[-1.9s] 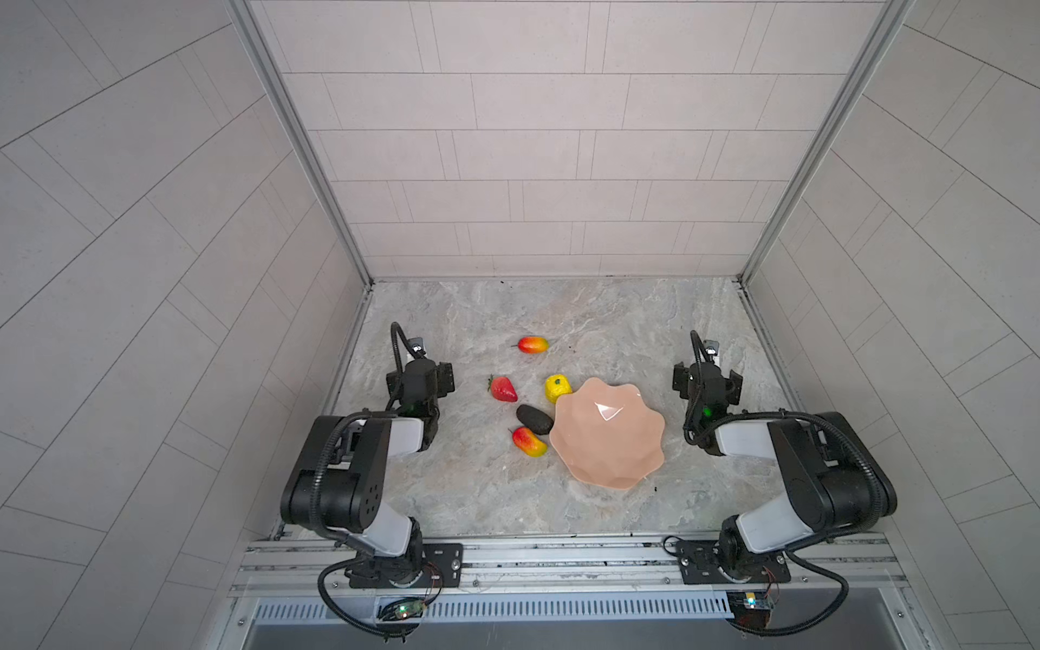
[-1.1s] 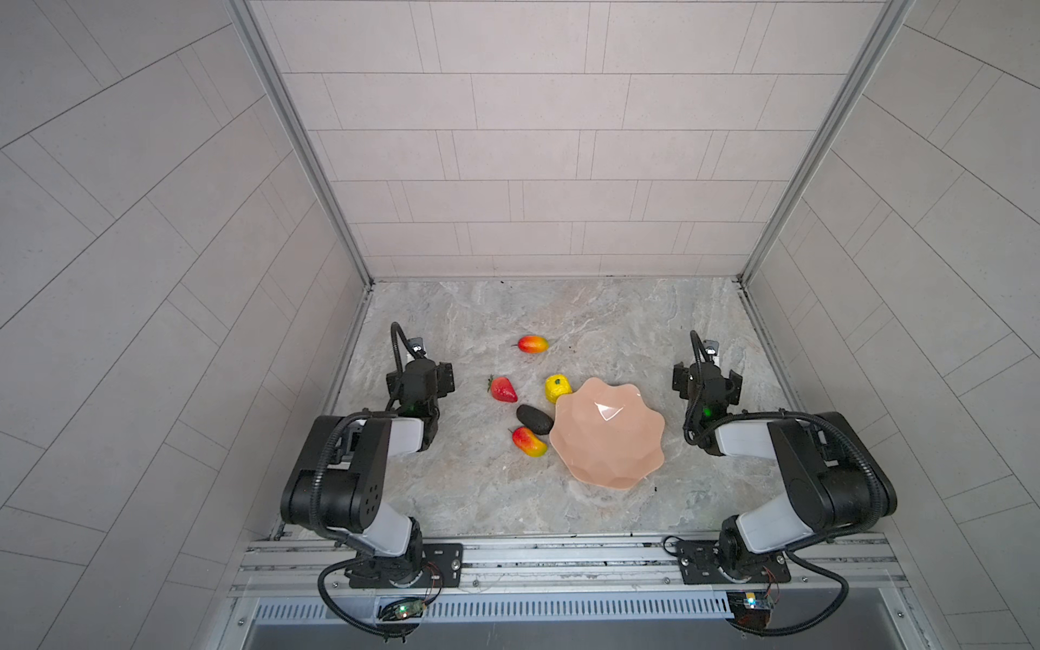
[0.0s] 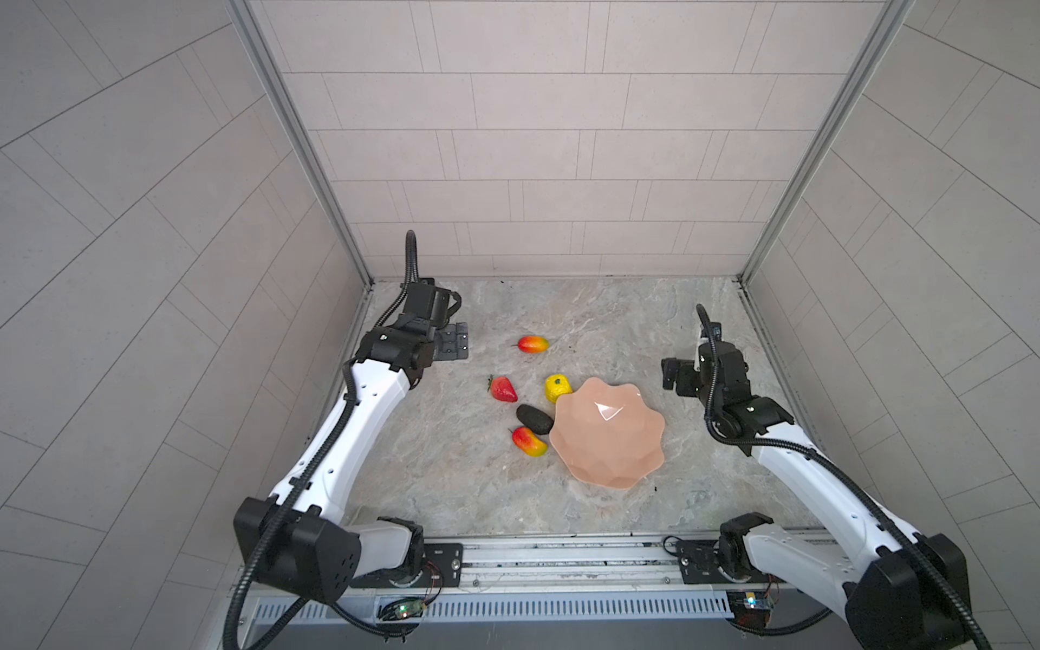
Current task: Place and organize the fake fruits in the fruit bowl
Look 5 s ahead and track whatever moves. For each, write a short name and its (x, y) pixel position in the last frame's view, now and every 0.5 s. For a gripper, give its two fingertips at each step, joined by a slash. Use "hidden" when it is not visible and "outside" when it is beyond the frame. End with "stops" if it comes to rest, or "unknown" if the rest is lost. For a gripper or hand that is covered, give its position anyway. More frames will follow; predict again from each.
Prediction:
yellow apple: (557, 388) (557, 388) (557, 388) (557, 388) (558, 388) (563, 361) (598, 401) (613, 433) (606, 437) stops
left gripper: (465, 328)/(465, 354) (476, 357)/(471, 383) (470, 361)/(466, 388) stops
right gripper: (665, 379)/(702, 370) (634, 416)/(621, 392) (554, 395)/(541, 375) (549, 400)/(548, 375) (551, 398)/(551, 377) (556, 372)/(558, 350) (592, 412)/(593, 389) (609, 443)/(609, 421) (594, 445)/(592, 422) (561, 438)/(552, 415) (535, 449)/(532, 424)

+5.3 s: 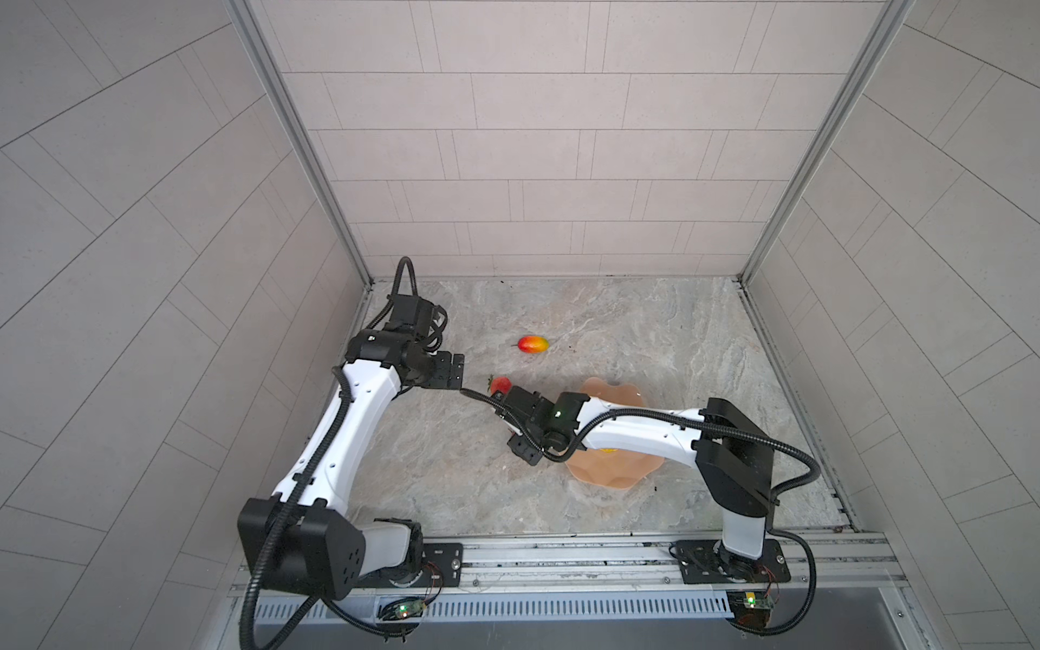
red-yellow mango: hidden hidden (596, 380) hidden hidden hidden hidden (625, 426) stops
right gripper: (523, 461)/(528, 434) (518, 460)/(527, 435) (564, 427)/(573, 400) (612, 421)/(621, 395) (629, 438)/(637, 415) (625, 439)/(634, 415) (625, 430)/(631, 405) (600, 431)/(593, 405) (558, 440)/(547, 415) (531, 436)/(531, 410) (545, 433)/(543, 407)

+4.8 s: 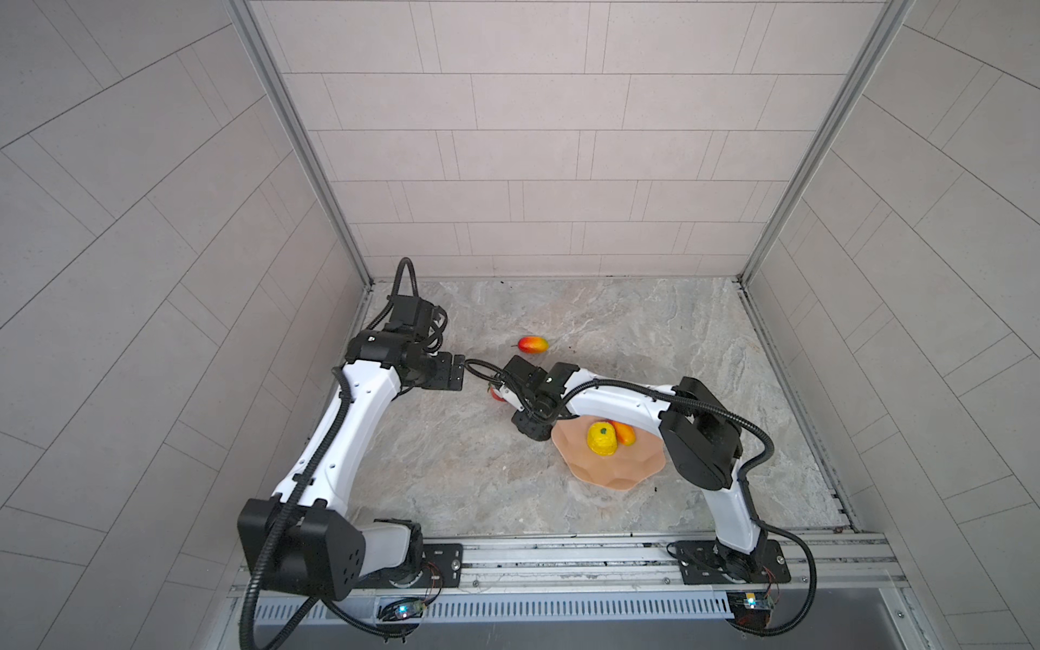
dark avocado: (533, 421) (561, 405) (579, 434) (578, 437) (588, 435) stops
red strawberry: (502, 388) (502, 388) (502, 388) (502, 388) (502, 388) (502, 388) hidden (548, 377) hidden hidden hidden
right gripper: (531, 437)/(533, 413) (565, 426)/(559, 398) (579, 452)/(577, 424) (575, 454)/(571, 427) (540, 438)/(530, 414) (507, 421)/(496, 399) (507, 403)/(505, 379) (544, 399)/(539, 373) (587, 409)/(585, 385) (602, 418)/(605, 396) (598, 421)/(603, 395)

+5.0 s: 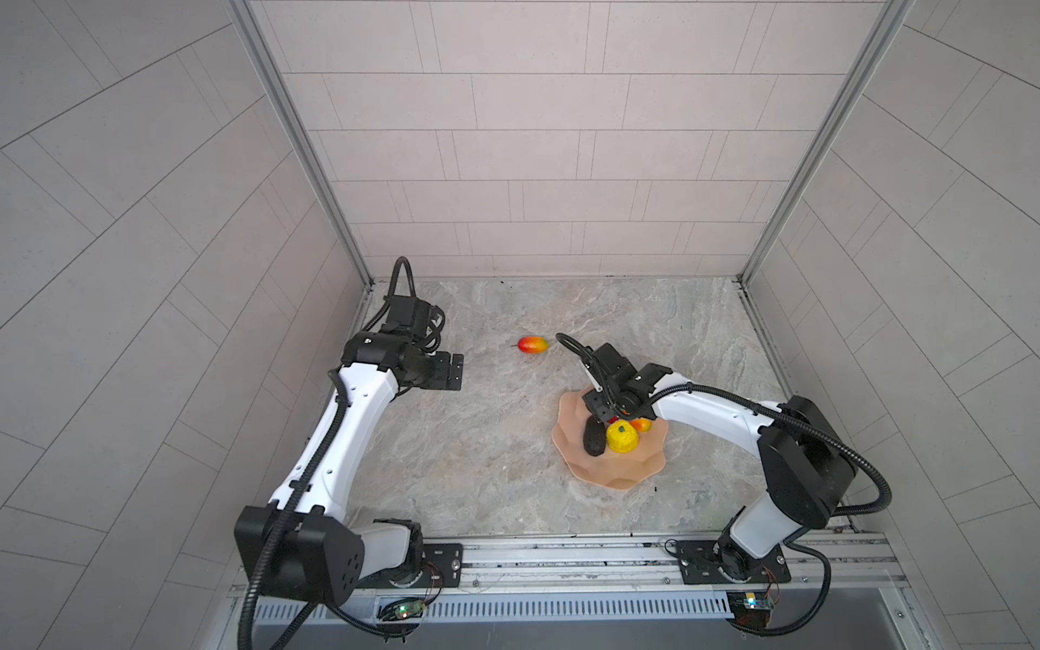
red-yellow mango: (533, 344) (533, 344) hidden hidden (541, 343) (562, 344) (589, 405) (574, 439) stops
right gripper: (598, 421)/(603, 395) (555, 383)/(549, 360) (519, 368)/(513, 345) (526, 359)/(526, 336) (540, 360)/(538, 337) (567, 371)/(560, 345) (596, 434)/(588, 408) (575, 463)/(574, 437) (574, 465)/(572, 439) (573, 466)/(572, 439) (576, 458)/(574, 428)

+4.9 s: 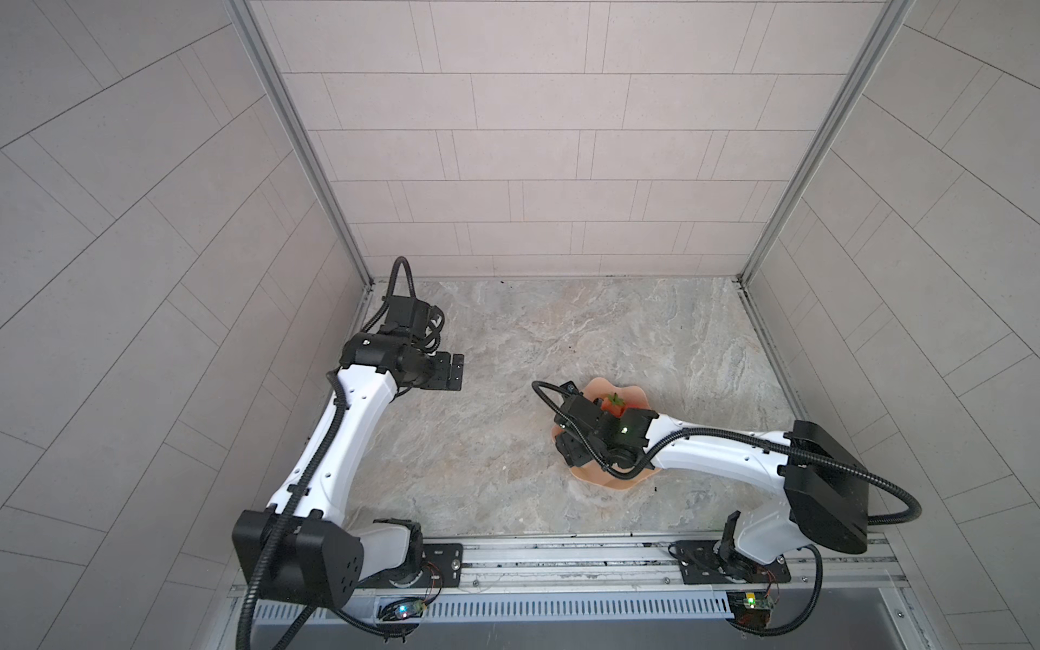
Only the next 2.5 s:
left gripper: (461, 357)/(458, 387) (465, 356)/(461, 385) (408, 378)/(451, 383) (395, 385)/(452, 380) stops
right gripper: (570, 465)/(570, 434) (609, 416)/(596, 390) (681, 384)/(729, 385) (676, 382)/(736, 388) stops

